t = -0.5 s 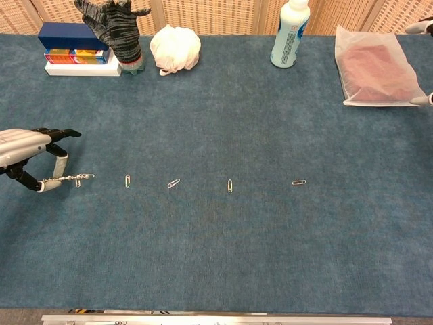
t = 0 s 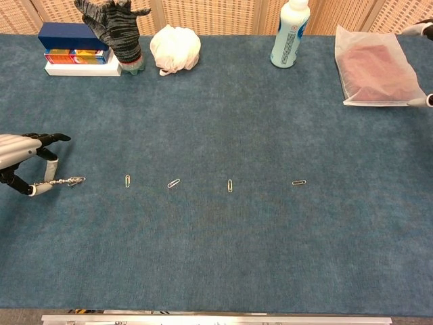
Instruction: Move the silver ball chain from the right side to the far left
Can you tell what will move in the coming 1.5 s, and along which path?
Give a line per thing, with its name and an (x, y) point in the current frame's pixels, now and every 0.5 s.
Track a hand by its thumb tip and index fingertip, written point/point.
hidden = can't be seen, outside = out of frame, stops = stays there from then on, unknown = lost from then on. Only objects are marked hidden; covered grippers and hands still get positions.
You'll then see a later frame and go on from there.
silver ball chain: (58, 181) (47, 157) (38, 165) (30, 171)
metal paper clip: (73, 183) (64, 157) (52, 166) (43, 173)
metal paper clip: (79, 179) (70, 152) (57, 162) (47, 169)
left robot hand: (51, 186)/(48, 181) (42, 162)/(38, 157) outside outside

